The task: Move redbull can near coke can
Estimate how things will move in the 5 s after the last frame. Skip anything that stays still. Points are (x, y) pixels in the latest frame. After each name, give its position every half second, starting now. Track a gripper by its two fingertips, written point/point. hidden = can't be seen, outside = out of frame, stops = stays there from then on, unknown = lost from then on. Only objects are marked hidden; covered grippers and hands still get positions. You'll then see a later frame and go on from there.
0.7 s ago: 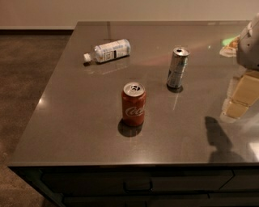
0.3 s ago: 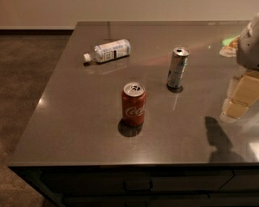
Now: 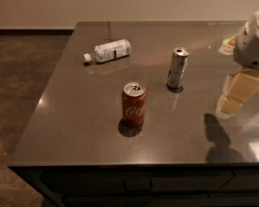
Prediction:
silver Red Bull can: (178, 68) (178, 68) (178, 68) (178, 68) (178, 68) (178, 68) (178, 67) (178, 66) (176, 68) (172, 73) (163, 82)
robot gripper: (221, 115)/(221, 51) (206, 101)/(215, 46) (197, 89)/(212, 42) (191, 80)/(209, 41) (184, 76)/(203, 41) (177, 72)/(195, 42) (176, 68)/(187, 48) (176, 64)/(182, 52) (176, 66)/(181, 53) (173, 72)/(176, 56) (164, 81)/(167, 63)

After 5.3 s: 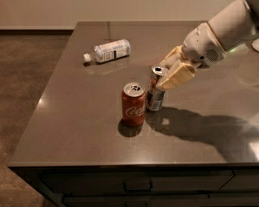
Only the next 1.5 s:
silver Red Bull can: (157, 88) (153, 93) (151, 95) (151, 95)
robot gripper: (159, 87)/(161, 67) (155, 92)/(155, 70) (154, 94)/(152, 72) (153, 95)/(150, 72)

